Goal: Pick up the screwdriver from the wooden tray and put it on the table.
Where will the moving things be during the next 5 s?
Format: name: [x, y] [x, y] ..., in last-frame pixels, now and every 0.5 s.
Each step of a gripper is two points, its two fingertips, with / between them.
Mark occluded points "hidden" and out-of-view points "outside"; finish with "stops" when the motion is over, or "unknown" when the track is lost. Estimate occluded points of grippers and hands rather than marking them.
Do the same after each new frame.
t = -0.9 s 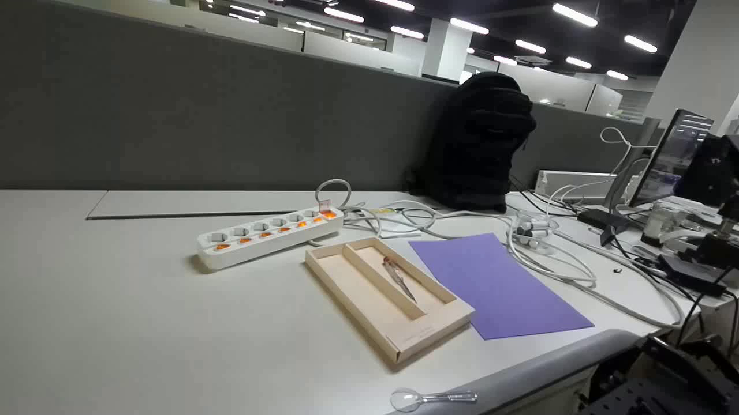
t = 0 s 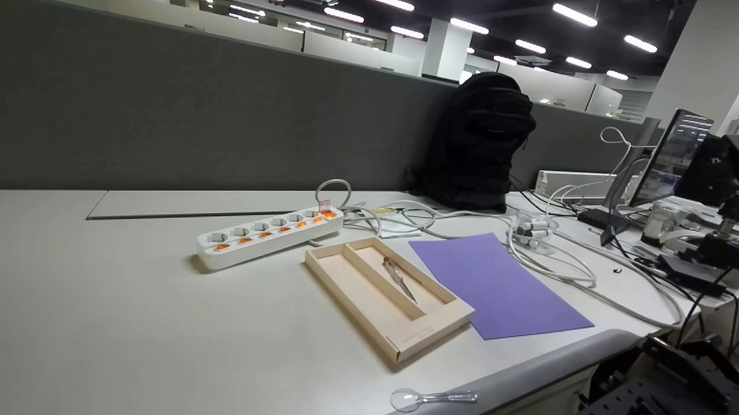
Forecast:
gripper: [647, 40]/[608, 17] [607, 64]/[568, 47] [538, 116]/[497, 109] [500, 171]/[451, 164] [497, 173]/[448, 166] [470, 200]/[421, 188] [466, 241]/[423, 227] [448, 260]/[405, 247] [434, 265]/[393, 254] [422, 271]/[381, 261] [421, 270]/[382, 259]

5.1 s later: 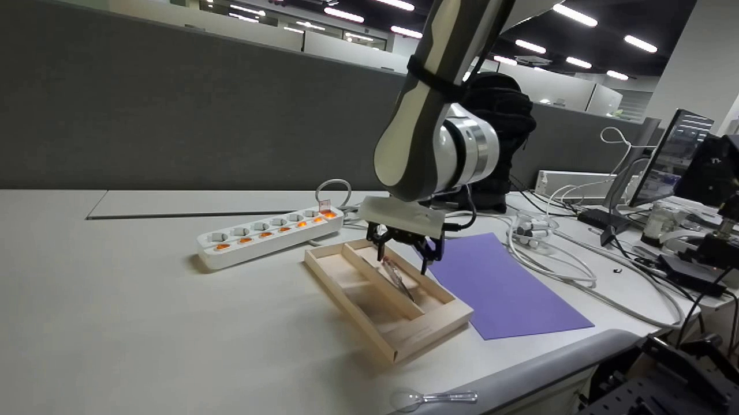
clear-handled screwdriver: [397, 279] [397, 279] [398, 279] [399, 278] [401, 278] [403, 271] [397, 255] [409, 228] [442, 225] [456, 245] [469, 264]
wooden tray: [383, 295] [383, 295] [384, 295] [385, 294] [387, 294] [389, 292] [376, 298] [345, 314] stops
gripper: [421, 270]/[382, 259] [422, 269]/[381, 258] [428, 274]/[386, 262] [427, 280]/[386, 266] [420, 286]/[388, 273] [407, 279]/[395, 274] [401, 264]/[394, 261] [407, 225]/[401, 222] [461, 230]/[455, 227] [481, 254]/[475, 250] [478, 270]/[472, 266]

